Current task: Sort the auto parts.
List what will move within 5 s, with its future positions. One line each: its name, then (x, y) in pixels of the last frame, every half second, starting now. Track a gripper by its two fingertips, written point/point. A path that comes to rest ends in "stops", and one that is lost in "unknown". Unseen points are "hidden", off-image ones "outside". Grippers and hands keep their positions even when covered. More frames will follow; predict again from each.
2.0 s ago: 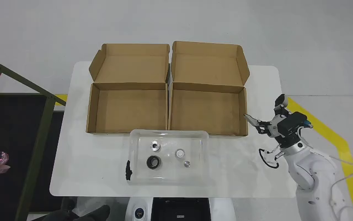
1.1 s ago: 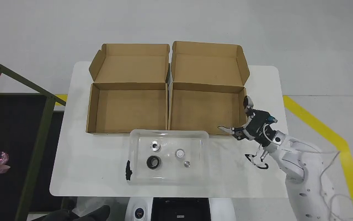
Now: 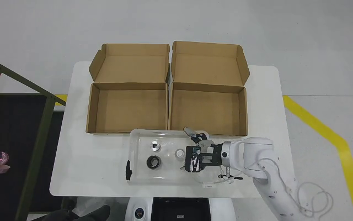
small white bottle: (180, 154) (180, 154) hidden hidden (176, 147) (179, 129) (183, 105) (185, 95) (184, 98) stops
robot's right gripper: (182, 170)/(184, 130) (178, 176)/(178, 137) (176, 165)/(177, 139) (173, 159)/(173, 149) (169, 154)/(169, 142) (172, 133)/(174, 121) (180, 104)/(183, 94) (181, 97)/(185, 89) (180, 99)/(184, 92) (175, 109)/(189, 80) (172, 141)/(180, 102)

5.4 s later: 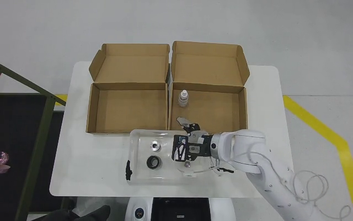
small silver metal part: (187, 164) hidden (187, 164) (187, 164) (185, 164) (178, 155) (172, 144) (178, 127) (185, 112) (193, 106) hidden
robot's right gripper: (174, 159)/(179, 119) (181, 173)/(182, 134) (184, 178)/(184, 141) (186, 176)/(185, 145) (185, 164)/(185, 161) (176, 157)/(176, 153) (170, 145)/(170, 142) (175, 128)/(175, 124) (184, 113)/(185, 109) (192, 107)/(193, 104) (195, 106)/(196, 104)

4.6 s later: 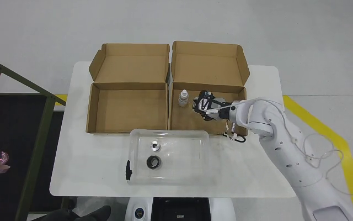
robot's right gripper: (193, 107)/(194, 104) (195, 106)/(196, 104) (192, 110)/(197, 100) (191, 115)/(201, 91) (172, 142)/(177, 111) (161, 150)/(164, 121) (155, 155)/(156, 130) (153, 151)/(153, 132) (155, 152)/(155, 134) (154, 153)/(154, 135) (153, 155)/(153, 138)

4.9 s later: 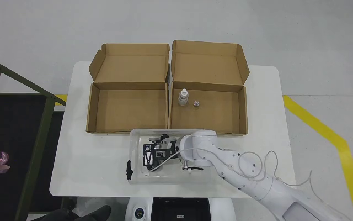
silver metal bushing: (155, 146) (154, 146) (152, 145) (148, 145) (149, 139) (150, 125) (150, 111) (150, 99) hidden hidden hidden
robot's right gripper: (153, 156)/(153, 139) (152, 152)/(152, 138) (149, 151)/(149, 140) (145, 152)/(144, 140) (147, 145)/(147, 132) (147, 140)/(148, 126) (146, 118)/(148, 106) (144, 105)/(146, 94) (147, 99)/(150, 90) (149, 100)/(152, 91) (148, 103)/(152, 88)

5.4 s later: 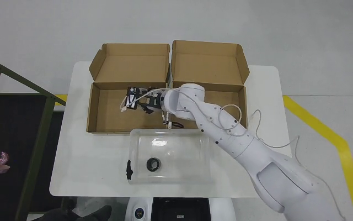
black cylindrical sleeve: (153, 165) (153, 165) (153, 165) (153, 165) (153, 165) (149, 162) (147, 156) (146, 149) (146, 140) (146, 128) (147, 114)
robot's right gripper: (137, 108)/(140, 90) (137, 137)/(139, 113) (148, 166)/(147, 141) (152, 175)/(150, 150) (152, 173)/(149, 150) (149, 169)/(147, 152) (145, 165)/(144, 149) (145, 159)/(144, 142) (142, 147)/(142, 128) (144, 136)/(146, 117) (142, 122)/(144, 105)

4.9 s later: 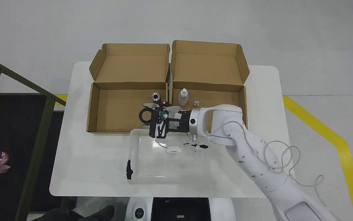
black cylindrical sleeve: (147, 116) (146, 108) (150, 110) (152, 111) stops
robot's right gripper: (143, 124)/(145, 106) (143, 116)/(145, 101) (144, 116)/(146, 102) (146, 117)/(148, 104) (147, 119)/(150, 101) (141, 117)/(146, 89) (155, 130)/(162, 95) (186, 127)/(202, 94) (223, 122)/(252, 96) (241, 121)/(275, 101) (243, 120)/(278, 101)

